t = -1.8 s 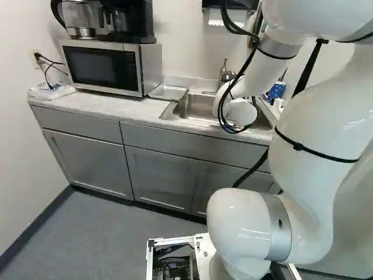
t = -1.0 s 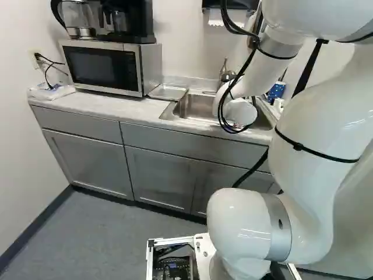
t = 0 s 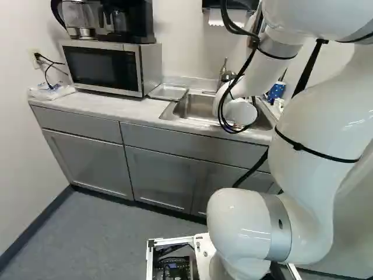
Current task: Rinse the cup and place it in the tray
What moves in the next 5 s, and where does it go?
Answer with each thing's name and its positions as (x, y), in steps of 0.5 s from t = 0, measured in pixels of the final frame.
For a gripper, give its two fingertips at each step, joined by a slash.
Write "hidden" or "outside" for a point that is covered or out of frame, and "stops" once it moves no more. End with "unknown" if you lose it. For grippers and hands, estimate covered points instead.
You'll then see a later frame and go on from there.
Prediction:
robot gripper: (221, 98)/(235, 99) (221, 98)/(235, 99) (221, 98)/(235, 99) (221, 98)/(235, 99) (221, 98)/(235, 99) (221, 98)/(235, 99) (221, 98)/(235, 99) (221, 98)/(235, 99) (216, 97)/(230, 99) (207, 95)/(221, 96) (200, 90)/(214, 91)

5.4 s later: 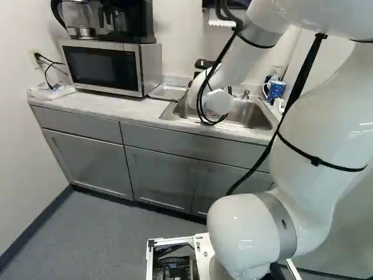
robot gripper: (195, 85)/(209, 86) (194, 77)/(206, 83) (195, 76)/(205, 84) (196, 74)/(203, 85) (197, 73)/(202, 86) (199, 73)/(200, 87) (201, 73)/(198, 87) (202, 74)/(197, 86) stops

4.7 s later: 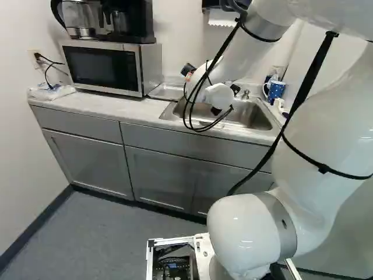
robot gripper: (204, 75)/(195, 85) (204, 75)/(195, 85) (204, 75)/(195, 85) (202, 73)/(197, 86) (200, 73)/(199, 87) (199, 73)/(200, 86) (197, 74)/(202, 86) (196, 74)/(203, 85) (195, 76)/(205, 84) (194, 78)/(206, 83) (194, 79)/(207, 80)

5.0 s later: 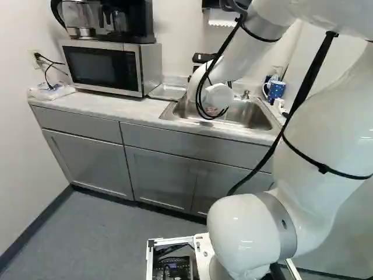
robot gripper: (194, 79)/(207, 80) (189, 79)/(203, 80) (181, 76)/(195, 78) (175, 75)/(188, 76) (169, 76)/(182, 76) (165, 78)/(178, 79) (164, 80)/(177, 80) (163, 80)/(179, 81) (162, 78)/(181, 79) (161, 74)/(182, 75) (162, 68)/(183, 70)

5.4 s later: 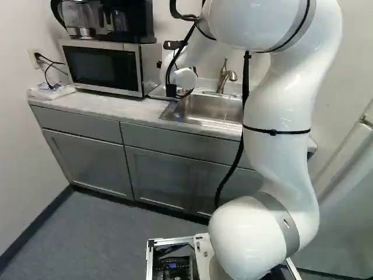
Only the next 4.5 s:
robot gripper: (163, 64)/(184, 65) (167, 60)/(188, 61) (171, 55)/(192, 57) (175, 51)/(196, 52) (183, 47)/(204, 48) (190, 44)/(211, 45) (194, 46)/(215, 47) (199, 48)/(219, 49) (202, 50)/(222, 51) (203, 51)/(223, 52)

